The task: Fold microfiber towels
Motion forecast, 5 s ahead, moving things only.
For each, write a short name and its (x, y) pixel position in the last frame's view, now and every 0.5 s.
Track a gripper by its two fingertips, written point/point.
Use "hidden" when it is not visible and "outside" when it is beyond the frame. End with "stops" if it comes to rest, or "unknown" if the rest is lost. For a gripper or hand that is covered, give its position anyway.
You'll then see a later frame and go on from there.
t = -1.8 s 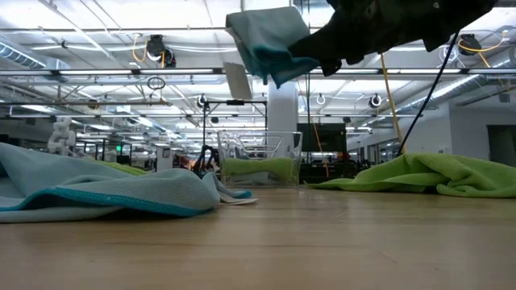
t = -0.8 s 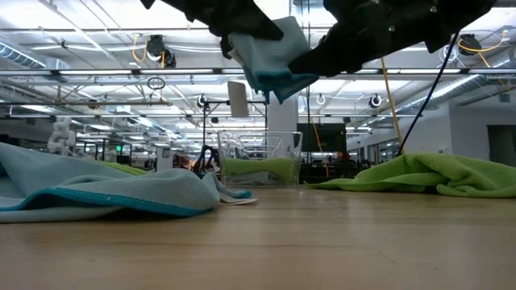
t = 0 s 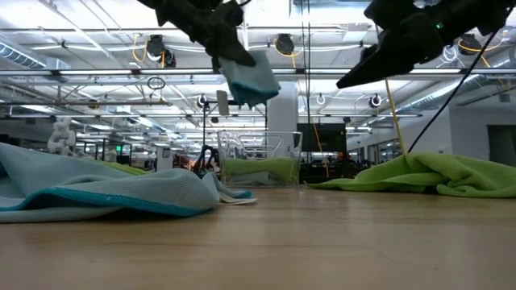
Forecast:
folded blue microfiber towel: (250, 78) (258, 122) (257, 137) (255, 145) stops
green microfiber towel: (431, 176) (431, 176) (431, 176) (431, 176) (431, 176) (431, 176) (431, 176) (431, 176) (431, 177) (431, 178) (418, 171)
robot's left gripper: (254, 68)/(254, 67) (266, 105)/(266, 103) (261, 138)/(261, 136) (258, 142)/(258, 141) (258, 134)/(262, 135) (256, 125)/(260, 125) (248, 96)/(248, 96) (246, 63)/(247, 62) (244, 31)/(244, 28) (241, 39)/(241, 38) (271, 47)/(272, 45)
robot's right gripper: (343, 87)/(337, 91) (350, 96)/(343, 97) (354, 105)/(346, 105) (351, 100)/(344, 100) (352, 101)/(345, 101) (353, 103)/(346, 104) (359, 110)/(352, 116) (381, 144)/(375, 148) (358, 176)/(359, 170) (355, 203)/(357, 201) (361, 183)/(361, 183)

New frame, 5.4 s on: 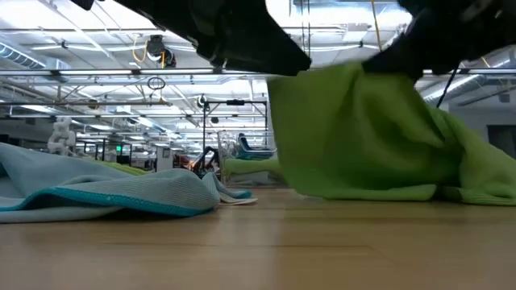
green microfiber towel: (383, 142) (393, 134) (397, 132) (397, 133) (394, 136) (374, 141) (355, 147) (353, 134) (352, 124) (332, 141) (320, 154)
robot's left gripper: (299, 72)/(309, 66) (295, 81)/(311, 76) (305, 90)/(320, 73) (312, 80)/(316, 74) (310, 85)/(310, 85) (270, 55)/(271, 55) (242, 57)/(242, 57) (245, 53)/(245, 53) (220, 17)/(220, 16) (198, 35)/(198, 35) (202, 37)/(202, 36)
robot's right gripper: (359, 78)/(359, 78) (393, 44)/(392, 44) (400, 52)/(400, 52) (401, 55)/(401, 56) (402, 57)/(401, 58) (419, 102)/(397, 112) (480, 160)/(446, 168) (444, 175)/(440, 175) outside (441, 120)/(434, 122) (457, 98)/(435, 109)

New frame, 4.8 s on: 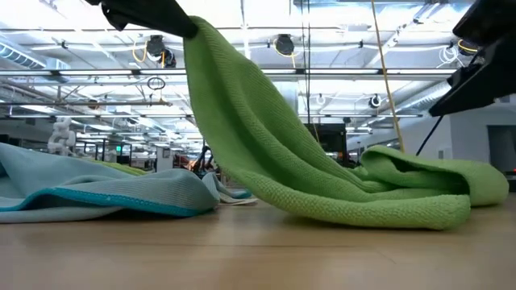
green microfiber towel: (318, 153) (323, 155) (324, 156) (326, 158) (337, 154) (332, 143) (310, 165) (315, 171) (319, 169) (322, 168) (327, 154)
robot's left gripper: (198, 35)/(198, 35) (209, 44)/(210, 43) (214, 50)/(214, 50) (213, 51)/(214, 51) (200, 50)/(200, 49) (119, 67)/(119, 67) (127, 65)/(127, 64) (155, 74)/(155, 73) (175, 84)/(175, 84) (181, 81)/(181, 81) (178, 78)/(178, 78)
robot's right gripper: (442, 113)/(431, 119) (456, 145)/(426, 145) (408, 170)/(381, 154) (387, 171)/(384, 168) (454, 115)/(454, 115) outside (477, 94)/(455, 105) outside/(476, 131) (457, 171)/(414, 169) (446, 196)/(444, 196) (400, 88)/(400, 88)

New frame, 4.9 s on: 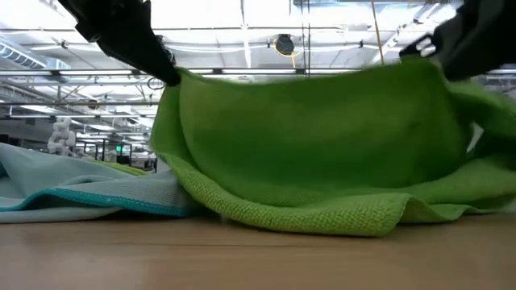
green microfiber towel: (331, 151) (318, 164) (318, 173) (318, 174) (318, 174) (318, 174) (318, 174) (318, 174) (325, 173) (336, 172) (336, 175)
robot's left gripper: (178, 83)/(178, 83) (171, 76)/(171, 76) (162, 95)/(162, 95) (169, 89)/(169, 89) (172, 92)/(172, 91) (174, 93)/(174, 93) (175, 91)/(175, 91) (177, 90)/(177, 90) (178, 89)/(178, 89) (184, 84)/(185, 84) (189, 88)/(189, 88)
robot's right gripper: (432, 90)/(431, 91) (379, 106)/(377, 102) (471, 146)/(443, 153) (514, 200)/(503, 197) outside/(493, 186) (475, 185)/(452, 174) (460, 183)/(440, 171) (461, 182)/(451, 176) (476, 184)/(475, 184) (503, 143)/(499, 143) (512, 146)/(472, 151)

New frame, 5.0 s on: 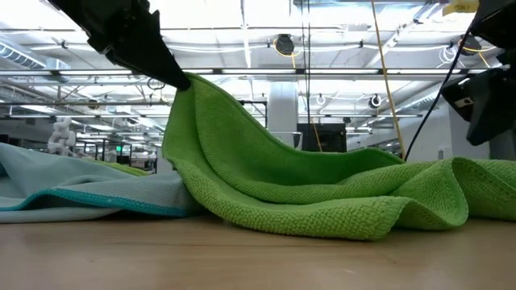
green microfiber towel: (336, 175) (336, 175) (336, 175) (337, 174) (347, 140) (350, 117) (343, 125) (349, 107) (355, 88) (359, 110) (363, 141)
robot's left gripper: (189, 88)/(189, 88) (189, 88)/(189, 88) (189, 88)/(189, 88) (189, 88)/(189, 88) (218, 32)/(218, 32) outside outside outside outside (223, 74)/(223, 74) (231, 133)/(231, 133)
robot's right gripper: (512, 146)/(472, 151) outside/(497, 175) outside/(485, 198) (497, 190)/(494, 189) (443, 35)/(442, 36) outside (426, 9)/(426, 9) outside outside (470, 61)/(470, 61) (450, 124)/(450, 124)

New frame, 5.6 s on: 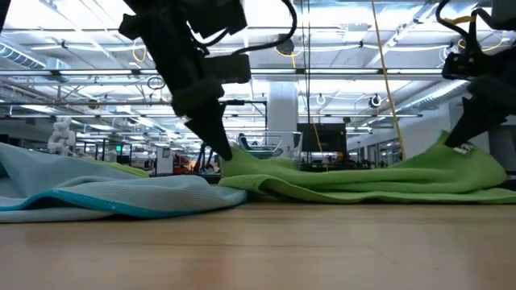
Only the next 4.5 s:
green microfiber towel: (367, 179) (365, 182) (363, 184) (365, 188) (367, 192) (370, 196) stops
crumpled blue microfiber towel: (104, 189) (104, 189) (104, 189) (100, 188) (93, 186) (86, 183) stops
robot's left gripper: (229, 158)/(229, 159) (234, 149)/(237, 150) (239, 105)/(245, 100) (264, 182)/(272, 182) (249, 136)/(253, 127) (130, 212)/(127, 221) (202, 120)/(205, 111) (270, 152)/(294, 149) (300, 214)/(320, 212) (219, 134)/(226, 135)
robot's right gripper: (445, 149)/(445, 149) (426, 147)/(429, 146) (411, 135)/(413, 145) (453, 200)/(453, 204) (501, 219)/(500, 221) (514, 220)/(514, 221) (502, 205)/(501, 206) (421, 127)/(421, 129) (396, 149)/(396, 150) (449, 225)/(448, 226)

